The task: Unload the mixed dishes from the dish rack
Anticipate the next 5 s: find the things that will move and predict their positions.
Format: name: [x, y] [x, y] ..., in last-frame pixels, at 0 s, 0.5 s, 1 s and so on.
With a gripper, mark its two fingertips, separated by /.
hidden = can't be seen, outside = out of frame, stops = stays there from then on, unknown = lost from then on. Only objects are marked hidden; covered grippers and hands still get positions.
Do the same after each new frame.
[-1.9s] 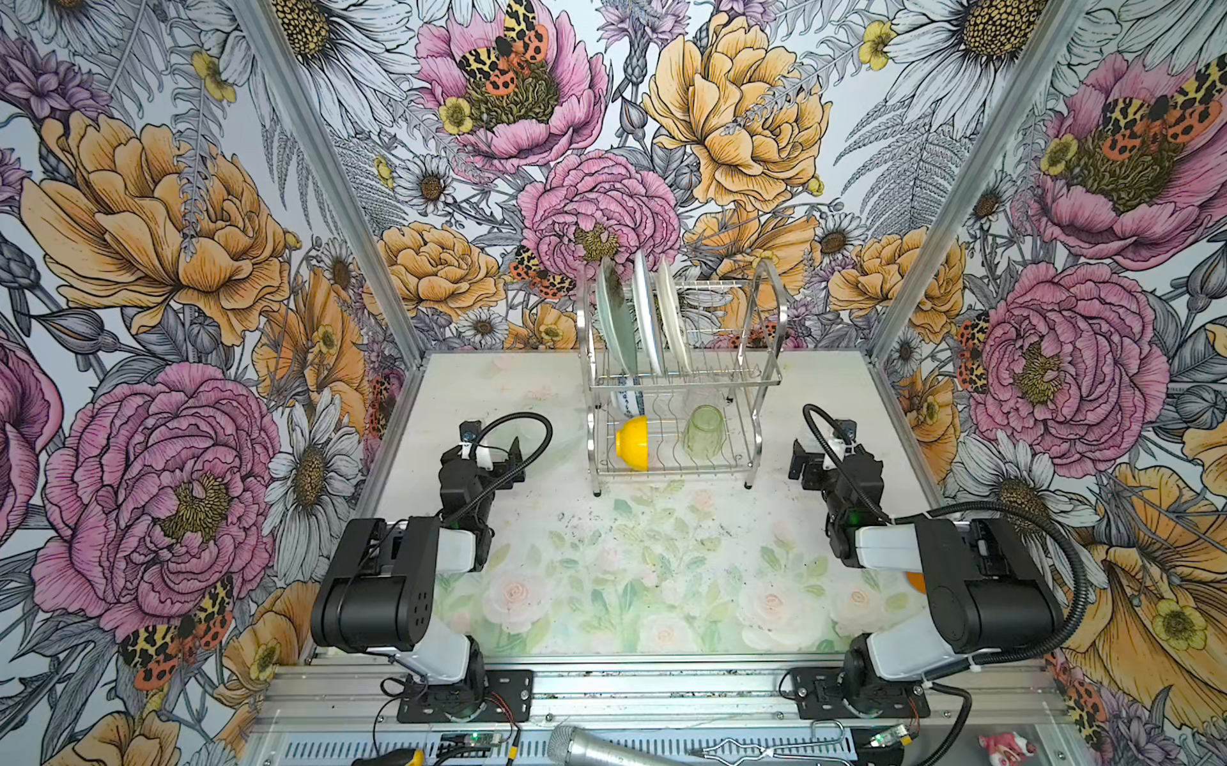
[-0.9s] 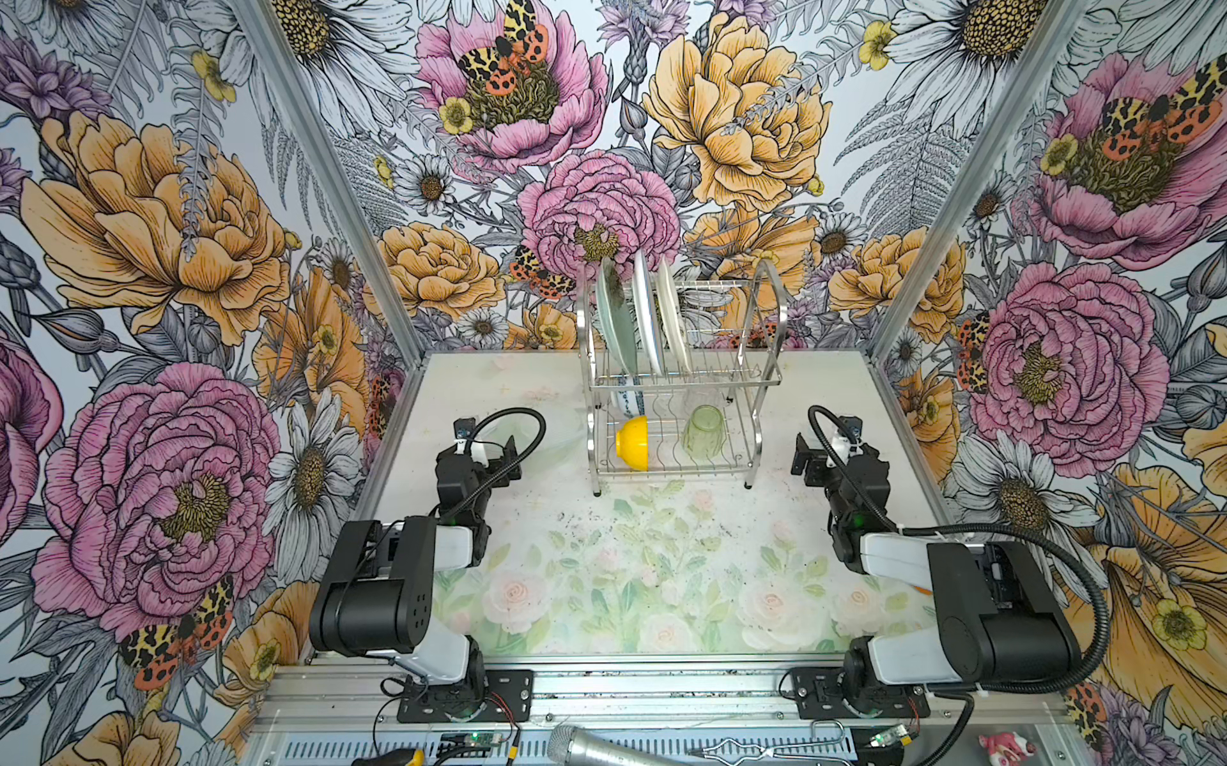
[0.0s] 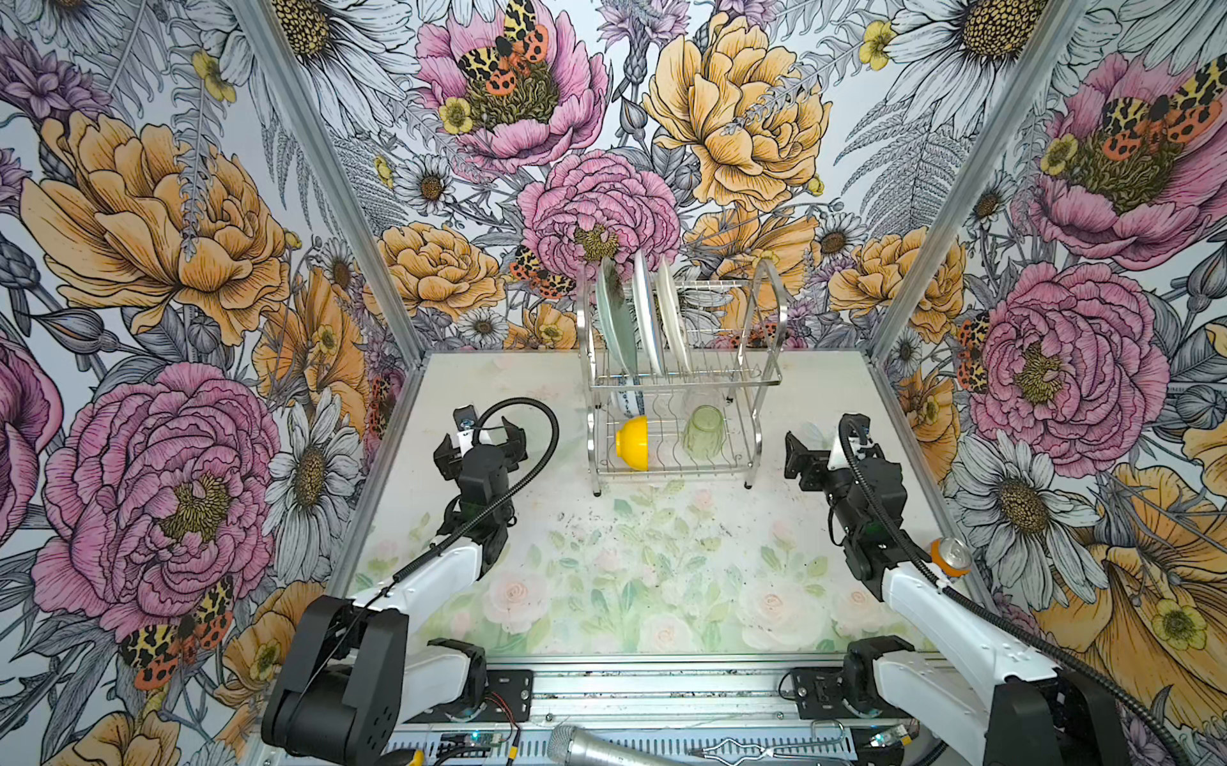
robot's left gripper: [451, 435]/[503, 420] [479, 442]/[532, 429] [476, 451]/[530, 435] [488, 453]/[540, 440] stops
robot's right gripper: [788, 436]/[835, 437] [757, 451]/[797, 446] [714, 450]/[746, 442] [659, 463]/[675, 456] [642, 461]/[655, 455] [635, 460]/[644, 456] [633, 460]/[637, 458] [634, 461]/[642, 457] [648, 455]/[657, 450] [638, 453]/[646, 448] [634, 452]/[640, 449]

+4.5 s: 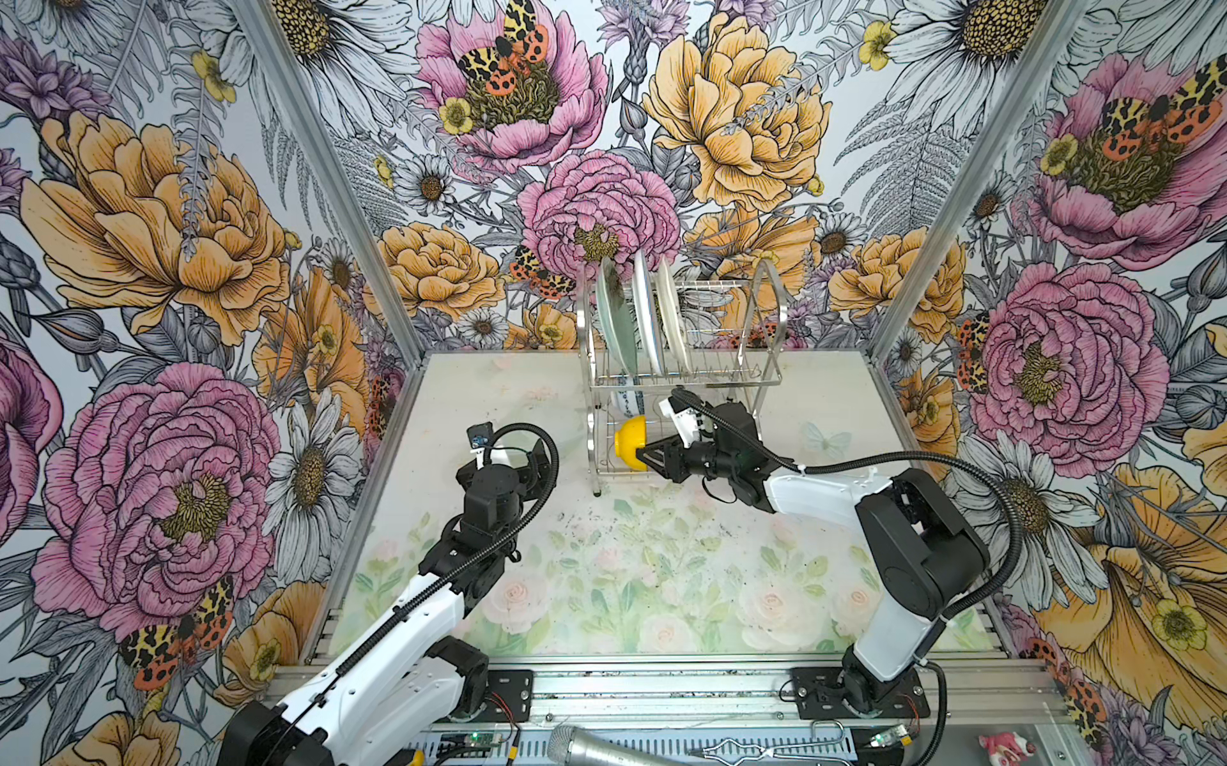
yellow bowl: [633, 442] [633, 442] [631, 444] [630, 445] [625, 448] [625, 448] [625, 448] [622, 438] [630, 431] [657, 442] [704, 454]
robot's left gripper: [488, 454]/[540, 442] [488, 455]/[540, 443] [487, 457]/[540, 445] [487, 457]/[540, 445] [487, 457]/[540, 445] [487, 457]/[540, 445] [487, 457]/[540, 445] [487, 458]/[540, 446] [487, 460]/[540, 448] [490, 461]/[542, 449] [522, 453]/[573, 450]
robot's right gripper: [638, 453]/[646, 448] [634, 452]/[640, 449] [630, 449]/[632, 448] [628, 450]/[630, 449] [622, 456]/[624, 455] [621, 458]/[623, 457] [621, 458]/[623, 457] [616, 447]/[617, 446] [624, 450]/[625, 448] [647, 463]/[648, 461] [690, 467]/[691, 465]

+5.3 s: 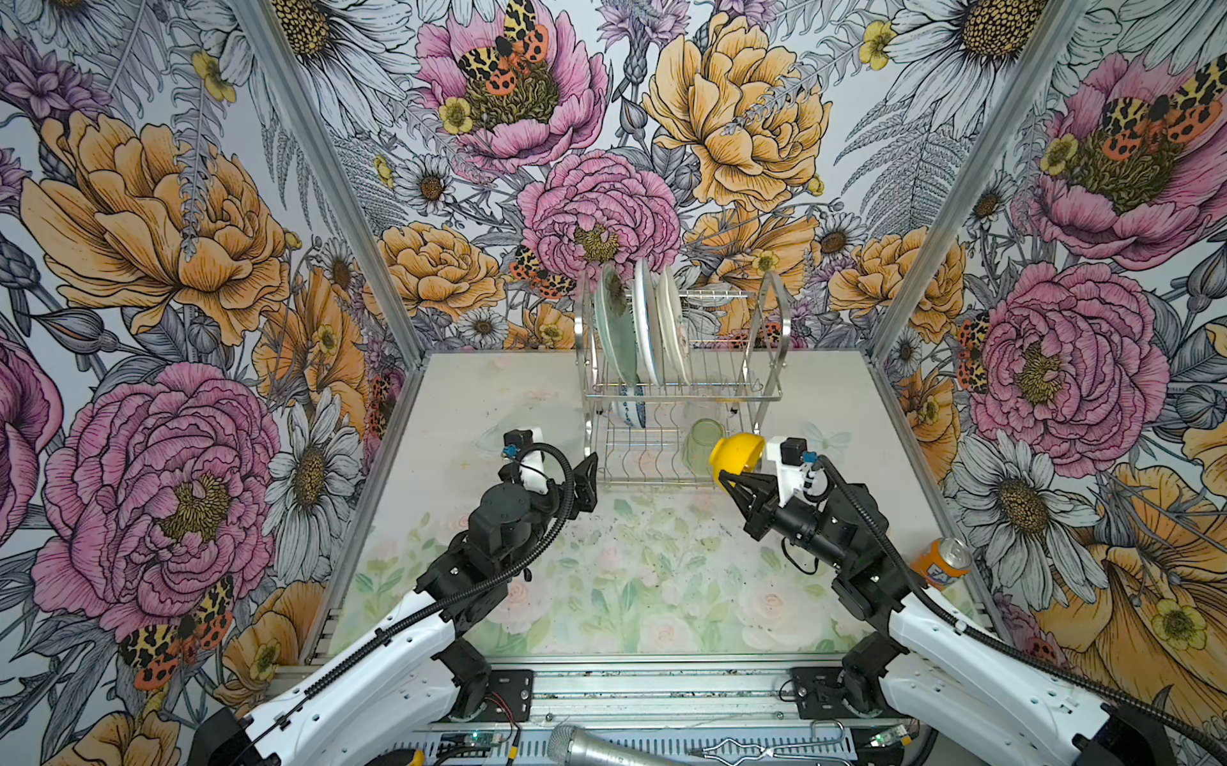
yellow bowl: [736, 458] [787, 449] [833, 434] [839, 455] [832, 477] [820, 472] stops
robot's left gripper: [545, 452]/[596, 456] [562, 454]/[613, 462] [557, 451]/[608, 458] [548, 450]/[600, 455] [550, 452]/[602, 457] [546, 451]/[599, 455] [543, 452]/[596, 455] [549, 454]/[602, 458] [571, 445]/[622, 446] [597, 451]/[649, 456] [593, 450]/[645, 455]
robot's right gripper: [720, 476]/[722, 474] [770, 473]/[773, 472] [807, 436]/[811, 437] [808, 463]/[811, 464] [802, 473]/[806, 474] [793, 469]/[804, 471] [789, 459]/[816, 462] [791, 488]/[825, 495] [774, 498]/[816, 508] [726, 504]/[766, 498] [703, 480]/[748, 469]

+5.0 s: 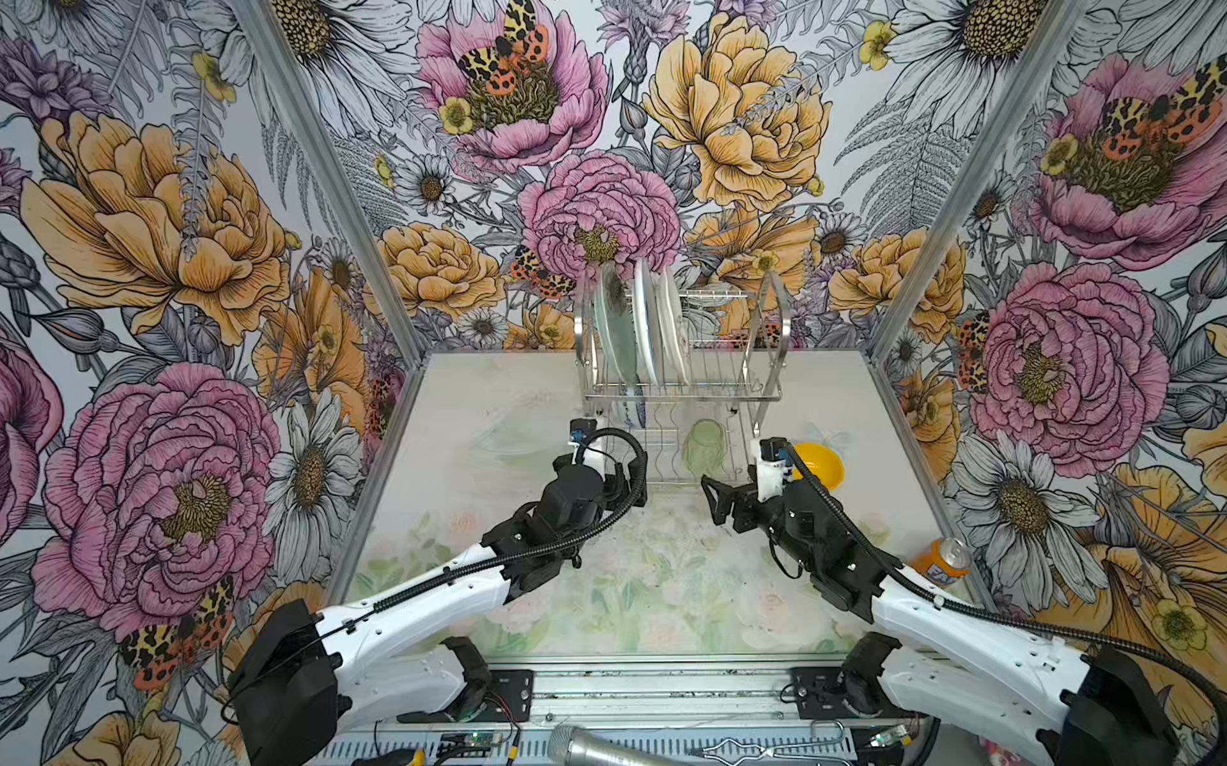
robot's left gripper: [593, 450]/[645, 455] [587, 445]/[640, 453] [577, 445]/[630, 453] [571, 448]/[624, 455] [569, 450]/[621, 456] stops
robot's right gripper: [704, 480]/[748, 469] [694, 473]/[740, 464] [679, 462]/[725, 453] [674, 458]/[720, 449] [675, 453]/[720, 445] [676, 448]/[722, 442] [682, 439]/[723, 437] [685, 438]/[719, 437] [681, 439]/[714, 437] stops

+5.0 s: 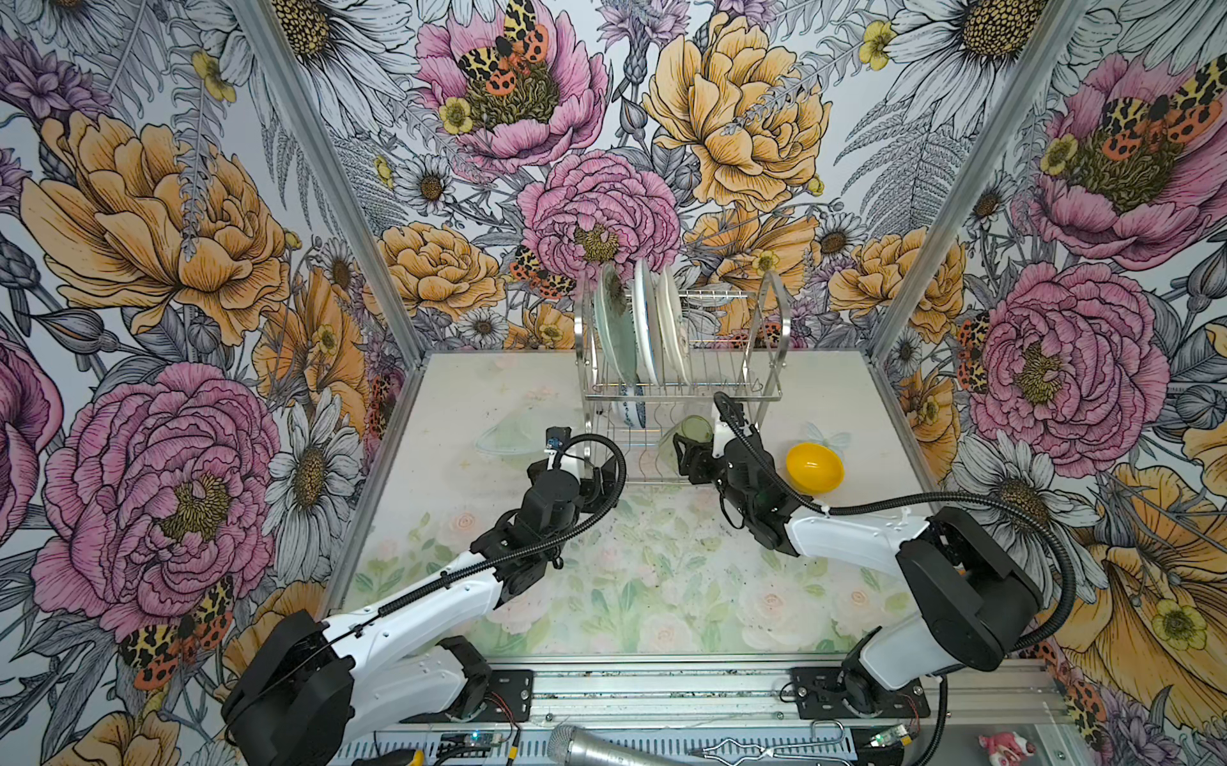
translucent green cup: [684, 442] [681, 439] [673, 450] [671, 446] [677, 444] [679, 442] [674, 444] [670, 445] [662, 446] [655, 445] [651, 452]
robot's left gripper: [563, 456]/[614, 459] [564, 458]/[614, 461] [573, 465]/[621, 470] [596, 472]/[637, 477] [611, 470]/[642, 472] [632, 469]/[659, 473] [642, 461]/[666, 467] [653, 461]/[672, 467] [661, 461]/[674, 467] stops
robot's right gripper: [678, 438]/[708, 437] [678, 433]/[705, 433] [674, 444]/[698, 444] [674, 442]/[695, 442] [684, 440]/[702, 440] [688, 437]/[704, 437] [682, 443]/[695, 444] [678, 444]/[690, 445] stops

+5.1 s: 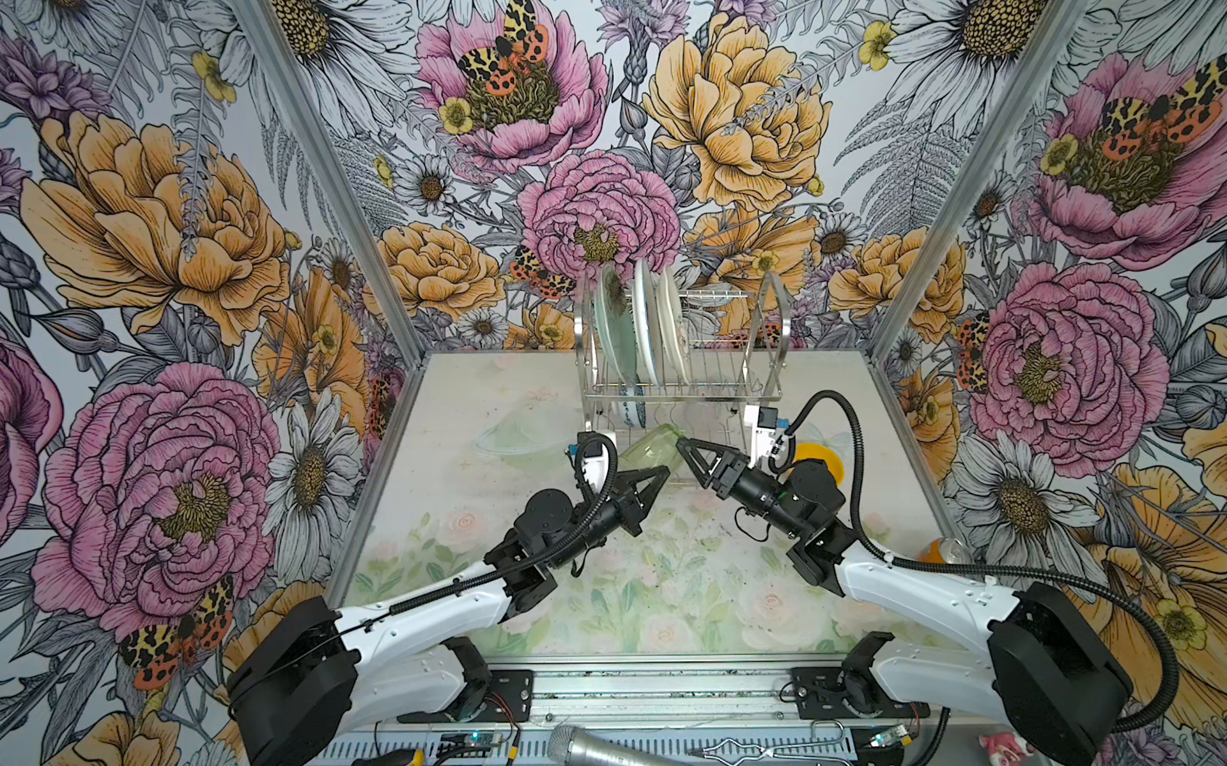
translucent green cup: [650, 454] [610, 461] [539, 470] [489, 473] hidden hidden [483, 420] [491, 416] [491, 416] hidden [491, 416]
robot's left gripper: [666, 469]/[668, 470] [626, 474]/[629, 474] [564, 482]/[567, 482] [496, 461]/[499, 459] [503, 431]/[506, 429] [492, 396]/[495, 395] [501, 418]/[503, 417] [492, 407]/[509, 401] [474, 404]/[520, 389] [476, 423]/[523, 404] [489, 442]/[537, 425]
robot's right gripper: [680, 441]/[689, 442] [694, 446]/[712, 446] [691, 458]/[717, 456] [692, 458]/[721, 452] [693, 459]/[730, 453] [695, 462]/[731, 457] [700, 457]/[735, 453] [699, 458]/[734, 454] [699, 459]/[734, 455] [697, 462]/[731, 461] [692, 441]/[731, 439]

